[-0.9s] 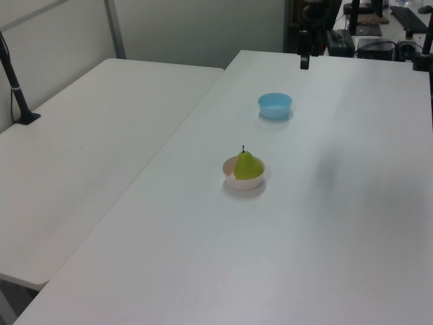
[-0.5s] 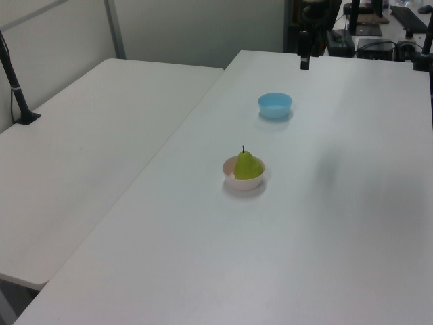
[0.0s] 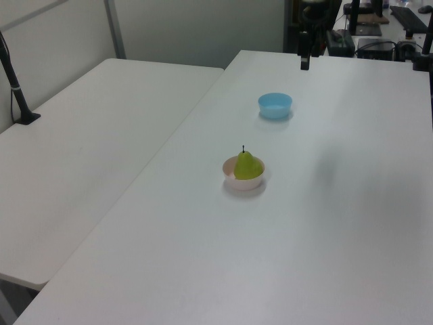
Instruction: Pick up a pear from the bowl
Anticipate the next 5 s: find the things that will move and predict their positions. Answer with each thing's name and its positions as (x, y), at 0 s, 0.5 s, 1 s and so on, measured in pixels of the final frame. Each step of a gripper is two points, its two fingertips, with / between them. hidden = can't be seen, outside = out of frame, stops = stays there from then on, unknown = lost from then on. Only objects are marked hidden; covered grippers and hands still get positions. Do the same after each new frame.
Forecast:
green pear: (248, 167) (248, 167) (248, 167) (247, 168) (247, 168) (242, 141) (249, 110) (260, 101) (261, 125) (261, 132) (261, 131)
gripper: (315, 58)/(305, 70) (276, 90)/(269, 104) (253, 132)/(247, 148) (254, 157)/(249, 172) (249, 161)/(245, 175) (245, 142)/(240, 155) (252, 104)/(245, 114) (270, 83)/(261, 92) (266, 120)/(259, 130) (266, 113)/(255, 127) (298, 64)/(287, 77)

